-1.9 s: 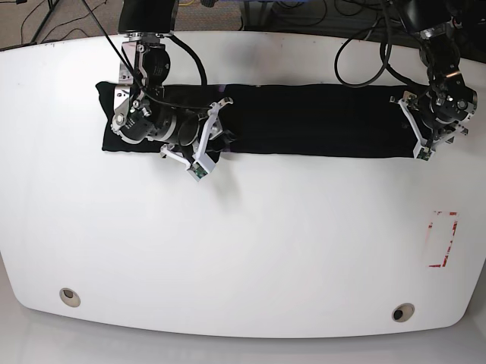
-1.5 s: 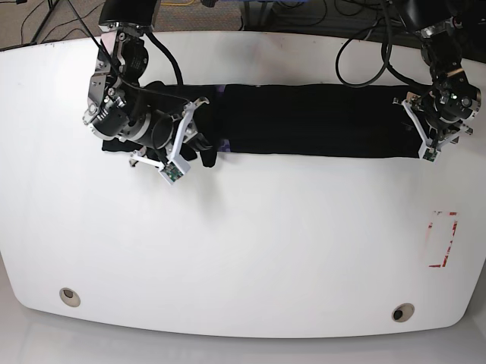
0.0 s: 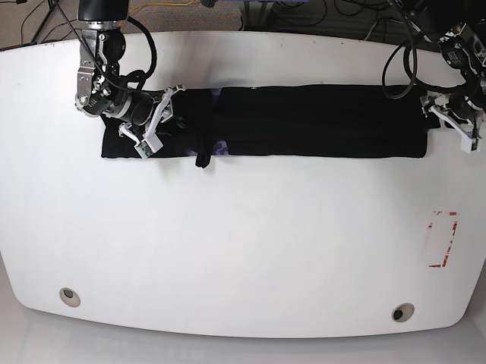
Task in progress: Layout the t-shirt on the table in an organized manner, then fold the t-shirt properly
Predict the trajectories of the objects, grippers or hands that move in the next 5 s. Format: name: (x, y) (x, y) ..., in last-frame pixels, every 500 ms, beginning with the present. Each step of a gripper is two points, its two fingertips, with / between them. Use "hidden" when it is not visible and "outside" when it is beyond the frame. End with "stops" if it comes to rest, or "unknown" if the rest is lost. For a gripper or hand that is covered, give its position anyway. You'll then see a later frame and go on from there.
black t-shirt: (264, 122) (264, 122) (264, 122) (263, 121) (249, 121) (237, 122) (228, 122) (220, 123) stops
robot's left gripper: (447, 130)/(420, 133) (431, 134)/(406, 136) (413, 138)/(396, 137) (400, 136)/(397, 135) (383, 134)/(379, 132) (327, 133)/(323, 130) (298, 146)/(294, 142) (274, 139)/(270, 135) (267, 150)/(262, 145) (255, 145)/(239, 128) (310, 154)/(294, 139)

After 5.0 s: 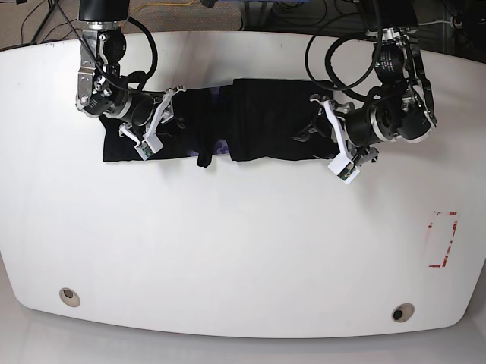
black t-shirt: (221, 122) (221, 123) (220, 125) (217, 129) (215, 131) (214, 132) (214, 132) (215, 132) (217, 132) (220, 135) (235, 146)
robot's left gripper: (310, 154)/(294, 139) (318, 144)/(315, 142) (313, 123)/(311, 121) (316, 131)/(314, 130) (317, 135)/(315, 134) stops
robot's right gripper: (188, 126)/(178, 132) (189, 129)/(178, 134) (187, 132)/(176, 138) (192, 143)/(180, 151) (157, 162)/(125, 175) (113, 157)/(83, 158) (102, 140)/(78, 133) (135, 142)/(111, 138) (143, 140)/(134, 140) (134, 147)/(131, 147) (176, 166)/(172, 168)

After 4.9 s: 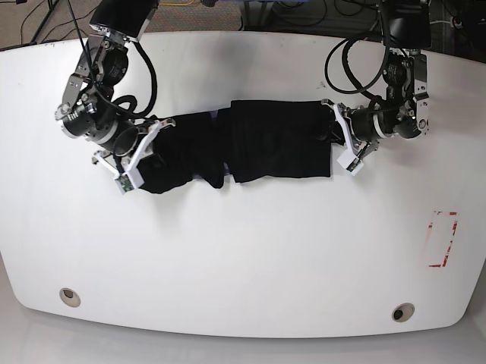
black t-shirt: (230, 146) (253, 147) (270, 148) (275, 147) (276, 144) (276, 143) (281, 145) (282, 146) stops
robot's left gripper: (319, 137)/(316, 135) (318, 137)/(316, 135) (318, 137)/(316, 135) (318, 137)/(316, 135) (318, 137)/(316, 135) (319, 139)/(315, 136) (324, 145)/(309, 137) (341, 147)/(326, 140) (365, 159)/(350, 150) (438, 156)/(422, 151) (459, 138)/(443, 135)
robot's right gripper: (163, 165)/(160, 167) (219, 166)/(216, 169) (264, 165)/(257, 171) (288, 154)/(272, 171) (321, 153)/(307, 172) (316, 146)/(302, 165) (290, 147)/(276, 165) (291, 159)/(275, 179) (316, 177)/(293, 205) (331, 163)/(312, 192) (320, 165)/(311, 179)

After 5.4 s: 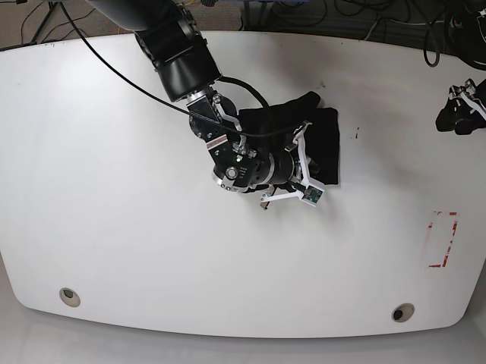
black t-shirt: (285, 148) (290, 149) (294, 150) (296, 151) (296, 151) (296, 151) (298, 152) (301, 153) (304, 155) stops
robot's left gripper: (458, 137)/(442, 134) (458, 138)/(442, 134) (446, 135)/(430, 131) (431, 132)/(415, 127) (391, 140)/(376, 131) (326, 159)/(312, 141) (315, 159)/(299, 141) (331, 156)/(316, 143) (351, 161)/(335, 147) (378, 184)/(360, 167) (342, 160)/(325, 143)
robot's right gripper: (316, 172)/(315, 174) (326, 184)/(325, 186) (340, 191)/(339, 193) (340, 189)/(338, 192) (343, 209)/(323, 229) (291, 191)/(282, 200) (282, 179)/(277, 182) (278, 178)/(274, 181) (278, 183)/(273, 187) (282, 196)/(277, 201) (274, 178)/(269, 182)

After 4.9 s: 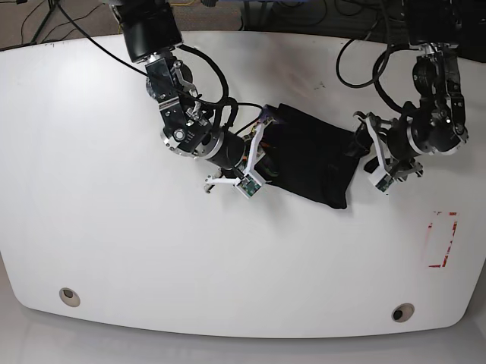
black t-shirt: (305, 155) (301, 156) (293, 158) (284, 160) (283, 160) (285, 161) (286, 161) (286, 160) (286, 160) (314, 161) (376, 149)
robot's left gripper: (359, 169)/(341, 154) (318, 142)/(306, 131) (315, 156)/(303, 144) (301, 180)/(292, 165) (306, 204)/(296, 188) (319, 221)/(306, 205) (274, 208)/(258, 194) (271, 189)/(253, 181) (285, 172)/(268, 165) (303, 171)/(288, 161) (377, 157)/(363, 147)
robot's right gripper: (274, 177)/(270, 181) (268, 176)/(263, 180) (260, 157)/(255, 161) (254, 142)/(250, 145) (267, 139)/(262, 142) (261, 152)/(256, 155) (198, 176)/(192, 179) (171, 182)/(165, 183) stops

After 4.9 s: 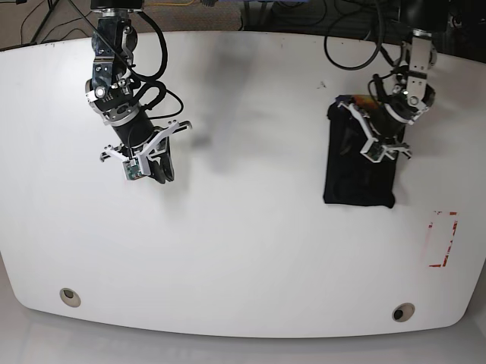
black t-shirt: (364, 152) (426, 137) (453, 127) (460, 124) stops
robot's left gripper: (364, 160)/(350, 149) (418, 146)/(405, 135) (448, 137)/(435, 126) (457, 138)/(445, 127) (434, 171)/(419, 158) (397, 169)/(377, 161) (374, 81)/(355, 74) (371, 10)/(353, 2) outside outside outside
robot's right gripper: (170, 182)/(164, 183) (170, 181)/(164, 183) (170, 177)/(165, 179) (174, 172)/(169, 174) (185, 168)/(180, 170) (186, 152)/(180, 154) (170, 94)/(164, 96) (169, 34)/(163, 36) outside outside outside

